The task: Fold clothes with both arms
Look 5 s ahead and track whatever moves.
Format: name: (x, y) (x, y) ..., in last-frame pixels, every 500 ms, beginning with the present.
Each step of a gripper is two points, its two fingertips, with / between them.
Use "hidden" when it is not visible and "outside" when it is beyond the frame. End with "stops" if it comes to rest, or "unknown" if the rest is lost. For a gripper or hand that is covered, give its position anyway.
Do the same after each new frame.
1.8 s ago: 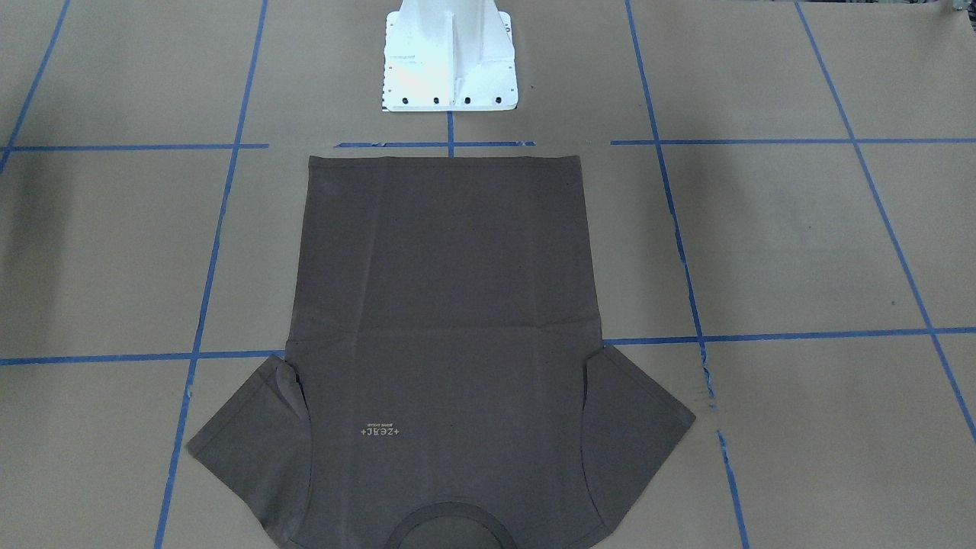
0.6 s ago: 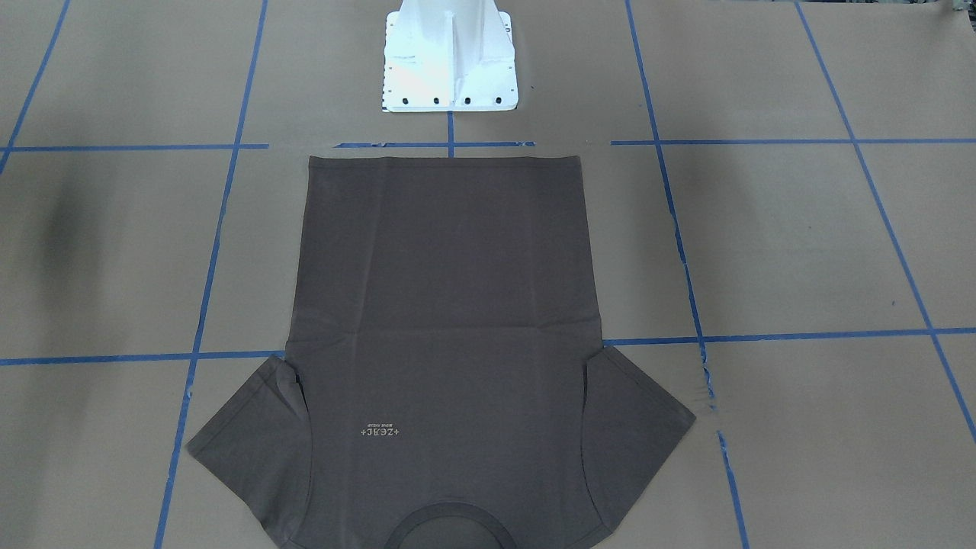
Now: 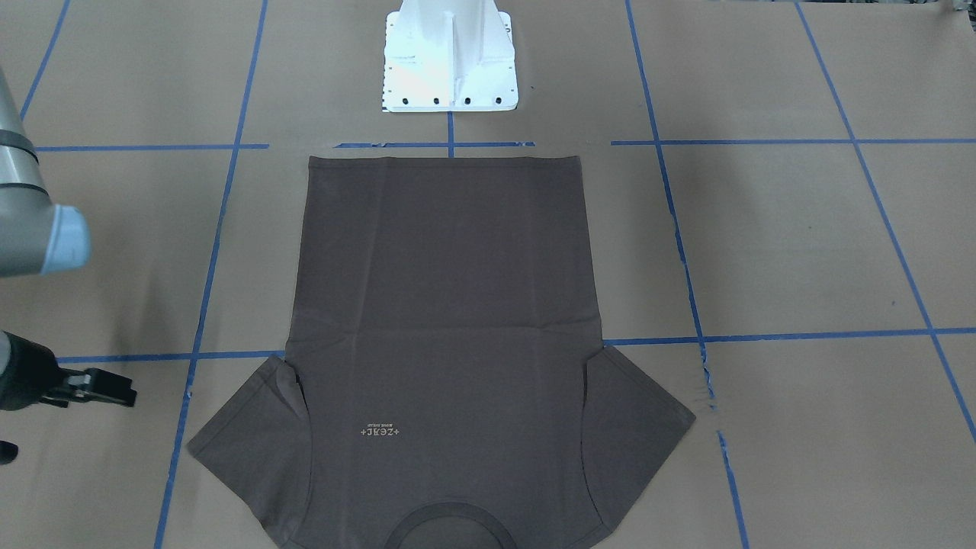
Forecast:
robot's left gripper: outside outside outside outside outside outside outside outside outside outside/(966, 201) (876, 291)/(816, 280)
robot's right gripper: (132, 399)/(71, 401) (188, 437)/(136, 434) (214, 439)/(170, 437) (219, 447)/(184, 443) (213, 448)/(183, 444) (207, 448)/(187, 445) (216, 452)/(215, 452) (311, 442)/(310, 442) (364, 439)/(363, 439) (386, 439)/(361, 435) (348, 400)/(290, 395)

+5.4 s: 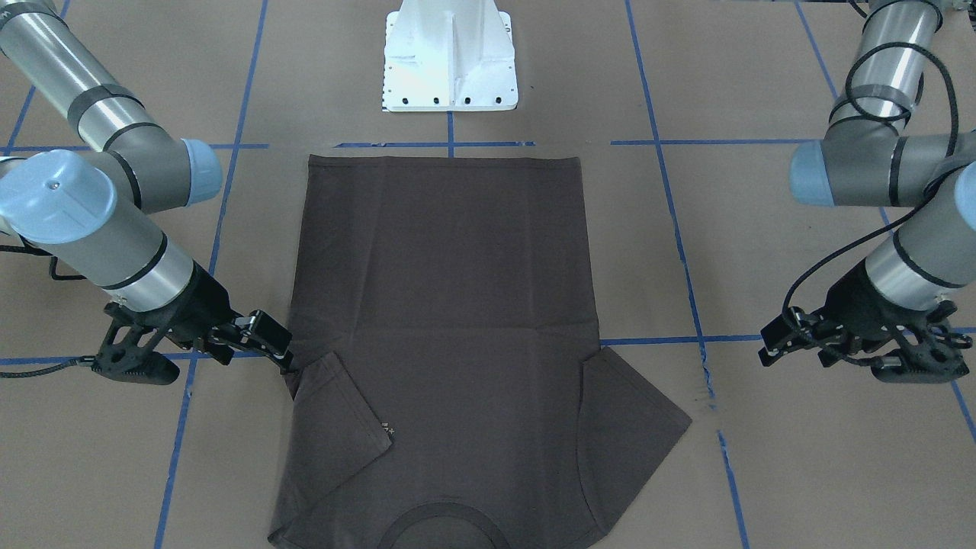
robot's left gripper: (818, 361)/(762, 359) (752, 410)/(702, 415) (712, 423)/(671, 427) (702, 424)/(669, 428) (698, 424)/(669, 427) (694, 423)/(670, 425) (678, 424)/(677, 424) (625, 417)/(624, 418) (581, 411)/(580, 411) (580, 435)/(578, 435) (569, 420)/(548, 426)
robot's right gripper: (292, 365)/(237, 362) (266, 337)/(213, 336) stops

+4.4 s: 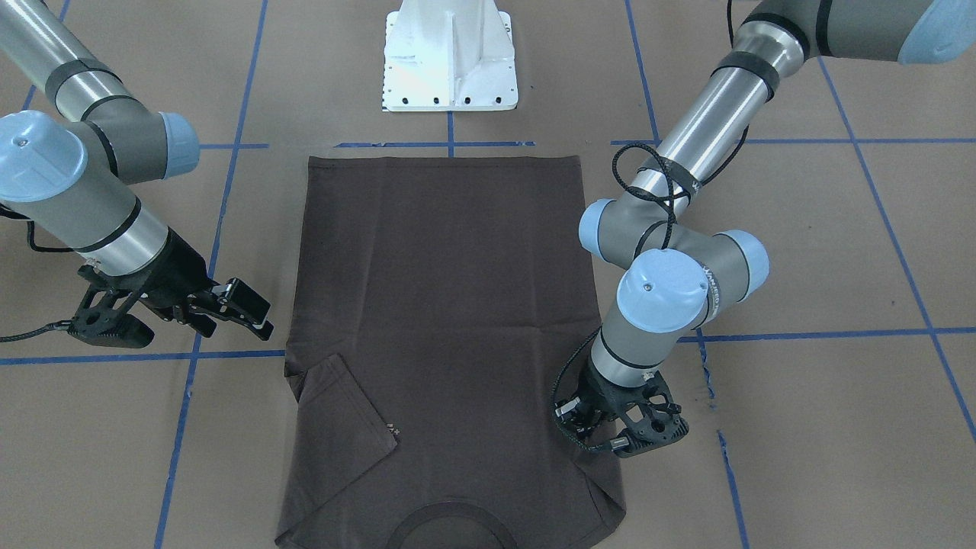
robot's left gripper: (581, 433)/(580, 433) (569, 426)/(555, 431) (570, 357)/(532, 361) (580, 251)/(541, 247) (588, 224)/(541, 220) (587, 223)/(540, 219) (586, 222)/(539, 219) (578, 215)/(533, 213) (565, 154)/(523, 159) (586, 138)/(551, 149) (583, 141)/(552, 152)
robot's right gripper: (270, 335)/(217, 333) (268, 335)/(216, 333) (303, 309)/(255, 301) (352, 197)/(311, 186) (338, 163)/(307, 150) (332, 169)/(304, 154) (331, 172)/(308, 159) (321, 164)/(320, 164) (328, 156)/(327, 155) stops

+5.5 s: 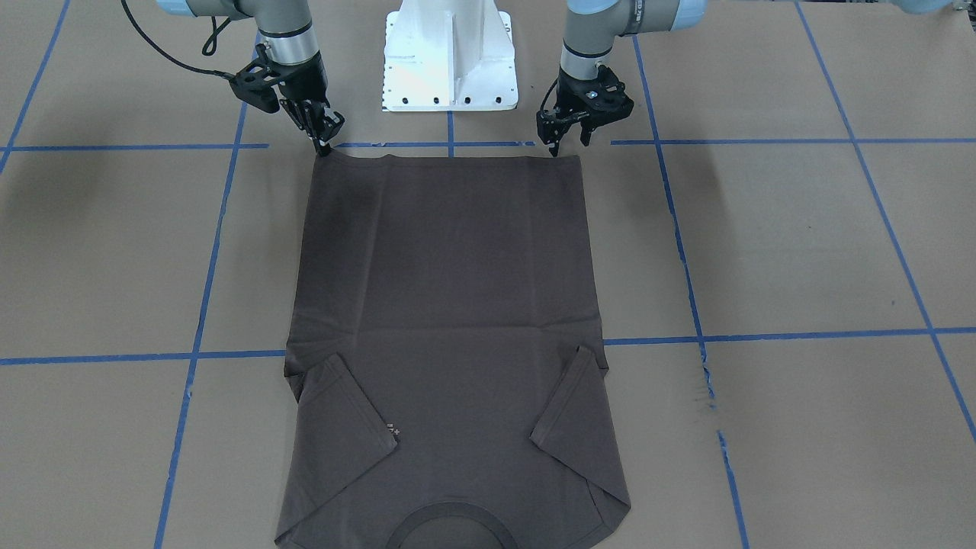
dark brown T-shirt: (448, 361) (448, 361) (448, 361) (448, 361) (448, 361) (446, 355) (444, 347) (441, 340) (443, 350) (446, 363) (448, 375)
robot's left gripper: (582, 147)/(553, 157) (584, 154)/(557, 162) (583, 157)/(560, 164) (573, 164)/(571, 164) (559, 159)/(559, 159) (553, 108)/(553, 108) (552, 77)/(551, 77) (566, 191)/(566, 192) (612, 323)/(612, 323) (622, 399)/(621, 399) (621, 414)/(621, 414)
robot's right gripper: (325, 156)/(325, 156) (325, 157)/(324, 156) (324, 157)/(323, 157) (323, 157)/(323, 157) (324, 155)/(323, 155) (314, 119)/(313, 119) (311, 86)/(310, 86) (312, 179)/(311, 179) (288, 323)/(287, 323) (283, 406)/(282, 405) (291, 432)/(289, 431)

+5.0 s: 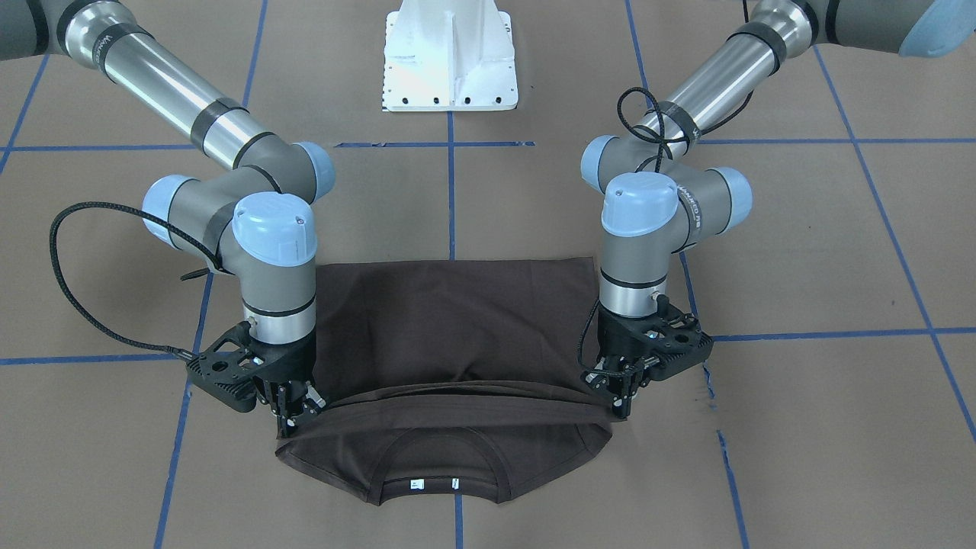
dark brown T-shirt: (448, 375) (448, 375) (448, 375) (448, 375) (448, 375) (448, 375) (446, 371) (431, 343) (381, 227) stops
robot's left gripper: (621, 414)/(621, 414) (625, 413)/(615, 417) (613, 377)/(596, 381) (609, 365)/(592, 368) (608, 365)/(591, 368) (611, 365)/(595, 368) (612, 365)/(596, 368) (605, 360)/(588, 362) (572, 324)/(553, 324) (564, 247)/(532, 247) (546, 199)/(514, 207)
robot's right gripper: (291, 431)/(289, 430) (307, 444)/(285, 430) (315, 353)/(288, 338) (306, 289)/(279, 272) (315, 285)/(287, 268) (319, 284)/(292, 268) (308, 281)/(302, 278) (305, 228)/(304, 228) (328, 88)/(327, 88) (337, 66)/(317, 62) (326, 131)/(285, 121)

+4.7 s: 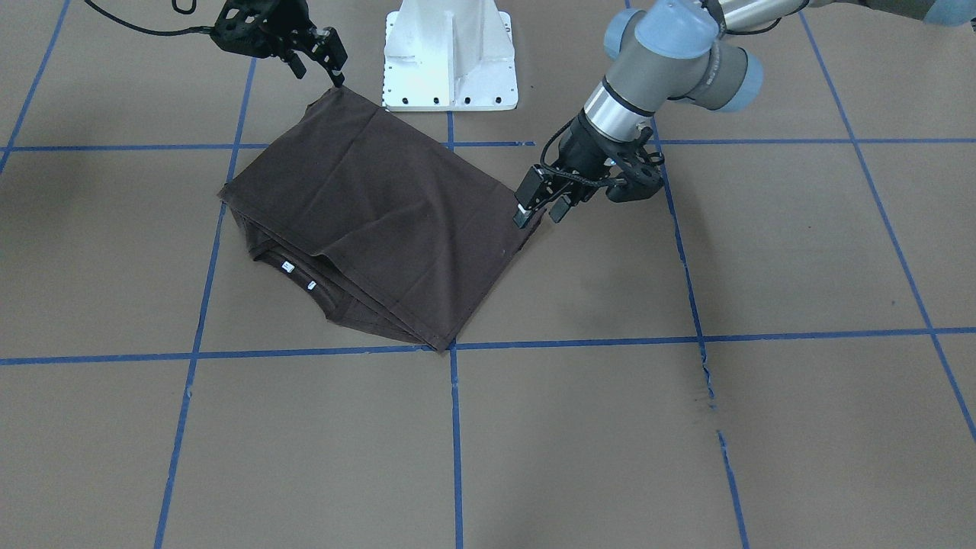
dark brown T-shirt: (380, 226) (380, 226) (380, 226) (380, 226) (396, 242) (435, 281) (473, 319) (486, 332) stops
robot's left gripper: (552, 222)/(519, 227) (549, 196)/(517, 205) (550, 202)/(523, 211) (545, 209)/(531, 214) (557, 227)/(556, 227) (600, 335)/(599, 336) (603, 443)/(603, 443) (605, 387)/(582, 393) (616, 366)/(593, 370) stops
robot's right gripper: (340, 85)/(307, 78) (316, 151)/(275, 139) (311, 160)/(269, 148) (309, 162)/(267, 149) (309, 164)/(267, 151) (323, 167)/(281, 155) (350, 176)/(307, 165) (398, 194)/(356, 182) (434, 212)/(396, 194) stops

